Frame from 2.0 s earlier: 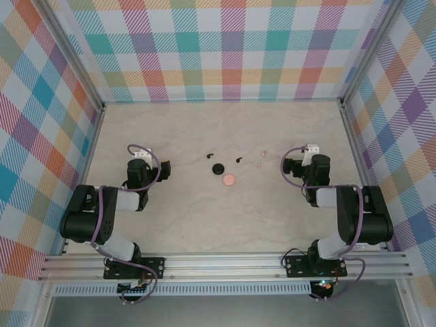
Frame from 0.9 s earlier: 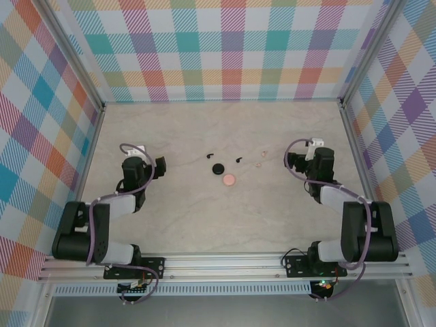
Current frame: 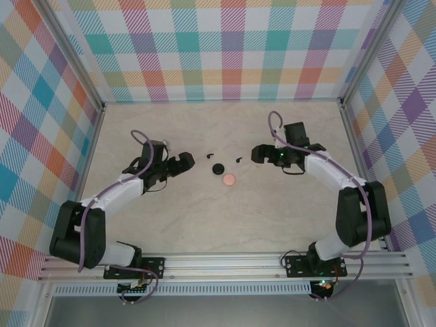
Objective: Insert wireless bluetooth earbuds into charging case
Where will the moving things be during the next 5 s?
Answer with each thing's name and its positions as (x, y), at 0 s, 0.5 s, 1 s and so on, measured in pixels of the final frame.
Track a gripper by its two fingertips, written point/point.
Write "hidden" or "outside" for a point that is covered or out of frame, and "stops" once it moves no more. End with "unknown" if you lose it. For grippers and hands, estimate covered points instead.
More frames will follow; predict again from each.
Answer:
round black charging case: (218, 169) (218, 169) (218, 169) (218, 169) (217, 170) (217, 169) (217, 169) (217, 169) (219, 154) (230, 140) (232, 138)
robot's left gripper: (171, 168)/(190, 161) (194, 174)/(206, 169) (202, 175)/(212, 169) (207, 174)/(215, 168) (209, 172)/(216, 167) (211, 170)/(217, 166) (213, 169)/(218, 165) (215, 168)/(218, 165) (216, 152)/(220, 151) (228, 136)/(231, 137) (231, 133)/(233, 135)
robot's right gripper: (256, 155)/(275, 158) (230, 151)/(237, 152) (220, 157)/(225, 157) (221, 162)/(225, 162) (222, 166)/(226, 166) (222, 166)/(225, 167) (221, 166)/(224, 167) (224, 167)/(229, 168) (237, 149)/(244, 151) (238, 146)/(244, 145) (240, 144)/(243, 141)

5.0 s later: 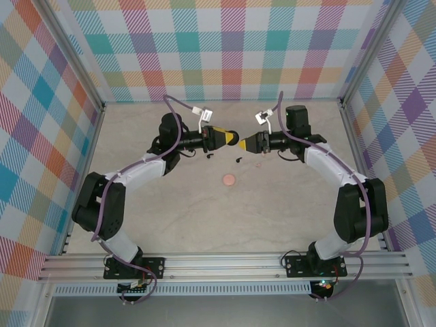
round black charging case: (232, 138) (236, 139) (236, 139) (236, 140) (236, 140) (237, 140) (237, 141) (234, 144) (234, 147) stops
robot's left gripper: (231, 133)/(233, 135) (236, 133)/(238, 135) (236, 134)/(238, 136) (236, 135)/(238, 138) (237, 137)/(239, 141) (238, 138)/(239, 141) (238, 138)/(239, 140) (233, 141)/(234, 144) (235, 145)/(235, 149) stops
robot's right gripper: (240, 144)/(243, 141) (239, 140)/(241, 137) (239, 140)/(240, 139) (239, 141)/(240, 140) (239, 140)/(240, 139) (240, 141)/(241, 140) (241, 142)/(242, 139) (246, 142)/(252, 136) (239, 148)/(244, 142) (238, 149)/(241, 144) (239, 147)/(240, 145)

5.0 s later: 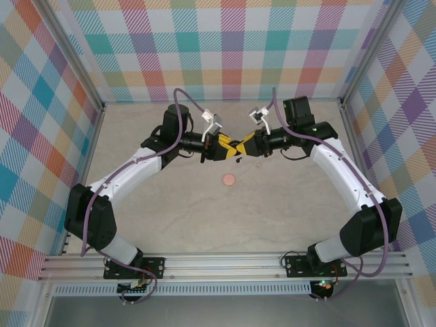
robot's right gripper: (239, 147)/(240, 145) (238, 147)/(241, 143) (238, 146)/(242, 142) (239, 145)/(244, 141) (240, 142)/(246, 137) (239, 142)/(245, 137) (237, 146)/(241, 142) stops

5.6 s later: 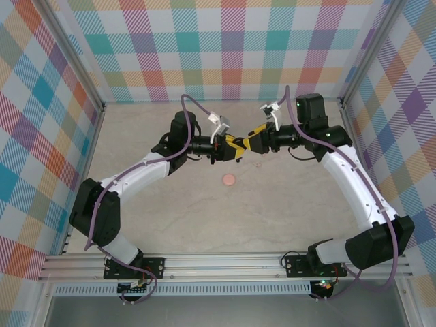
robot's right gripper: (245, 141)/(251, 135) (245, 147)/(251, 140) (247, 142)/(255, 136) (248, 140)/(257, 134) (266, 128)/(279, 126) (255, 145)/(263, 147) (244, 144)/(248, 145) (239, 148)/(242, 149) (241, 153)/(243, 154) (243, 159)/(244, 159) (242, 163)/(244, 163)

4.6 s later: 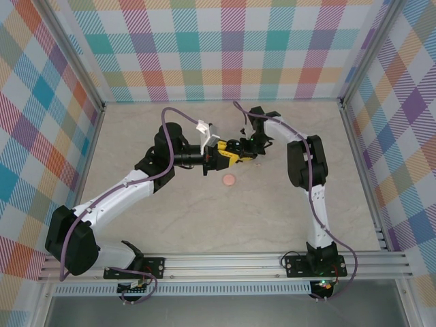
black earbud: (238, 160) (239, 163) (239, 163) (239, 163) (238, 163) (238, 163) (238, 163) (241, 164) (245, 164) (249, 164) (249, 161)
robot's left gripper: (236, 150)/(237, 155) (236, 150)/(237, 155) (236, 151)/(237, 156) (236, 151)/(237, 155) (236, 151)/(237, 155) (236, 151)/(237, 155) (236, 151)/(237, 155) (236, 151)/(237, 155) (236, 151)/(237, 155) (231, 149)/(233, 153) (227, 157)/(230, 160)
robot's right gripper: (243, 159)/(244, 159) (242, 163)/(244, 163) (239, 159)/(245, 160) (234, 159)/(242, 160) (235, 160)/(242, 160) (235, 160)/(242, 160) (235, 162)/(242, 161) (236, 162)/(242, 162) (239, 161)/(243, 161) (248, 161)/(252, 162) (250, 156)/(254, 156)

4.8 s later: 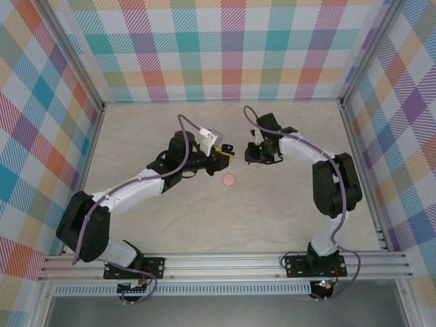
round black charging case: (227, 151) (227, 158) (234, 159) (235, 156) (236, 153) stops
robot's left gripper: (228, 153)/(231, 156) (228, 160)/(231, 162) (235, 160)/(237, 162) (238, 158)/(239, 161) (240, 154)/(242, 157) stops
robot's right gripper: (249, 158)/(253, 159) (251, 148)/(255, 148) (247, 144)/(252, 144) (243, 145)/(247, 144) (241, 146)/(245, 145) (241, 146)/(246, 145) (240, 146)/(245, 145) (239, 147)/(245, 146) (238, 149)/(245, 147) (240, 147)/(250, 144) (243, 147)/(252, 144)

